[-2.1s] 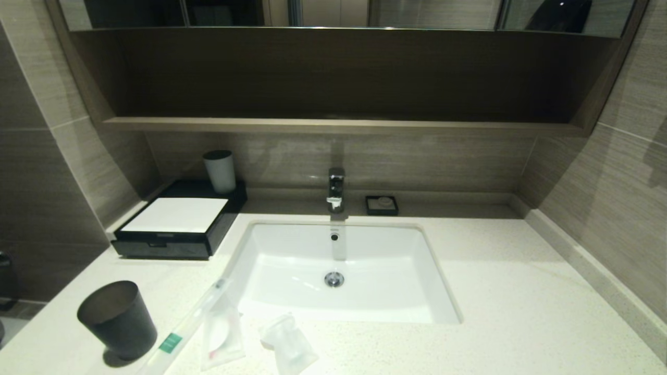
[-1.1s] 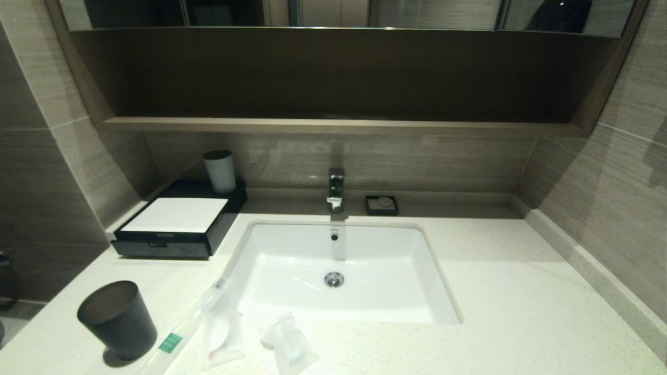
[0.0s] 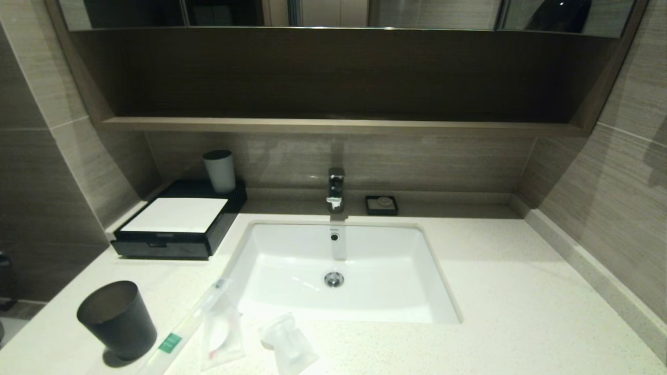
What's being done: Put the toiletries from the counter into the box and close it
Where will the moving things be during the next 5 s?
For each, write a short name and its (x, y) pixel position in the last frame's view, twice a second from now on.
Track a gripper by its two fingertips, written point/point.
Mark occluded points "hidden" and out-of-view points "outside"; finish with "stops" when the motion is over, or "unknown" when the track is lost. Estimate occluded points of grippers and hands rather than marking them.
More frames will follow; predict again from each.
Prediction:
robot's left gripper: outside outside outside outside outside/(1, 314) (17, 327)/(19, 327) (19, 356)/(21, 356) (22, 372)/(24, 372) outside outside outside

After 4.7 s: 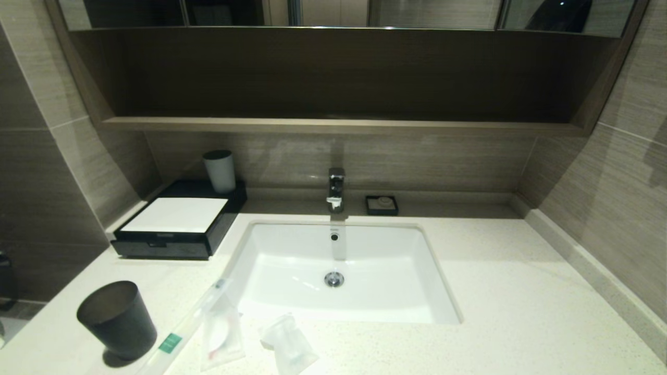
robot's left gripper: outside outside outside (59, 373)/(134, 370) (74, 364)/(145, 361) (83, 356)/(152, 351) (91, 344)/(158, 340) (95, 344)/(161, 339) (99, 339)/(164, 334) (103, 333)/(166, 329) (117, 333)/(155, 330)

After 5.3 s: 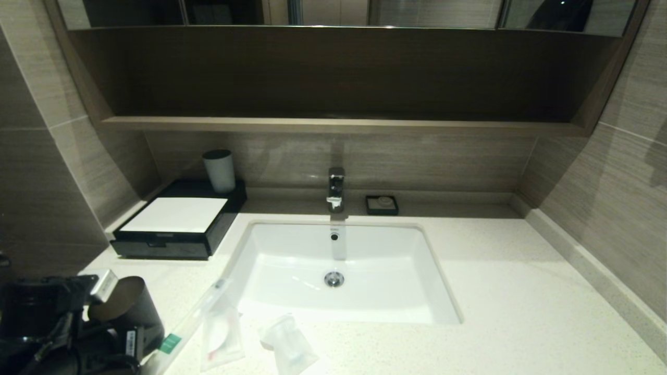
black cup: (127, 315) (117, 301) (104, 272) (108, 234) (114, 199) (120, 191) (123, 194) (127, 197) (134, 198) (140, 198) (141, 200)
robot's left gripper: (117, 333)/(155, 330) (108, 319)/(147, 314) (95, 291)/(134, 285) (97, 255)/(135, 250) (106, 218)/(142, 214) (103, 205)/(138, 201) (111, 212)/(143, 208) (117, 209)/(147, 205) (124, 211)/(154, 207) (130, 210)/(159, 207) (131, 212)/(161, 208)

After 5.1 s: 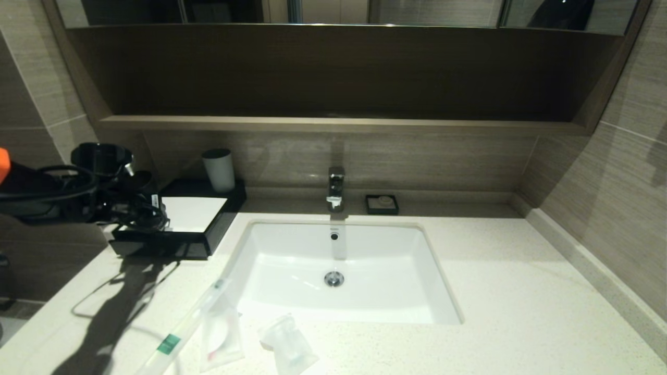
robot's left gripper: (132, 212)/(161, 209) (134, 214)/(162, 210) (129, 212)/(168, 207) (122, 212)/(168, 205) (111, 219)/(159, 212) (133, 223)/(135, 223) (131, 228)/(132, 228) (127, 229)/(128, 229) (130, 229)/(132, 229) (135, 226)/(136, 226) (141, 223)/(142, 222)

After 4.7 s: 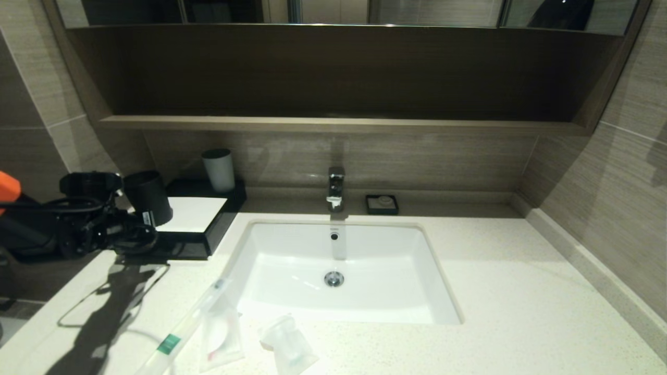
black cup: (148, 198) (154, 196) (158, 195) (159, 195) (159, 195) (160, 194) (161, 193) (165, 190) (169, 185) (173, 182) (176, 179)
robot's left gripper: (137, 225)/(138, 225) (141, 220)/(142, 220) (146, 215)/(147, 214) (142, 215)/(144, 214) (141, 215)/(142, 215) (151, 219)/(153, 219) (157, 217)/(159, 216) (161, 214)/(162, 214) (165, 209)/(166, 209) (167, 202)/(168, 202) (170, 199)/(171, 199)

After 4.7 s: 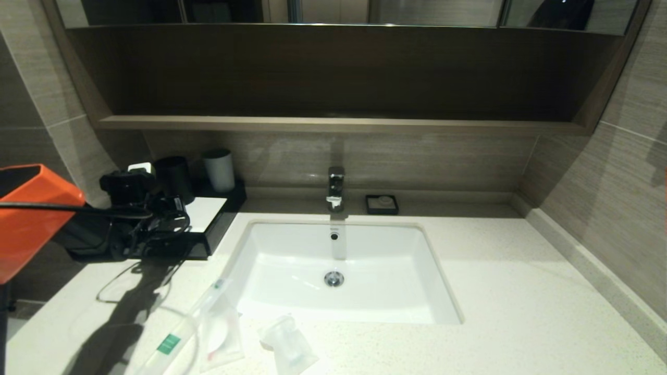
black cup: (174, 180) (178, 178) (182, 176) (185, 175) stops
robot's left gripper: (168, 201)/(170, 201) (171, 198)/(172, 198) (173, 195)/(174, 195) (175, 195)/(176, 195) (177, 192)/(178, 192) (178, 193)/(179, 193) (174, 188)/(175, 188) (162, 187)/(163, 187) (135, 199)/(137, 199) (123, 234)/(124, 234) (130, 290)/(132, 290)

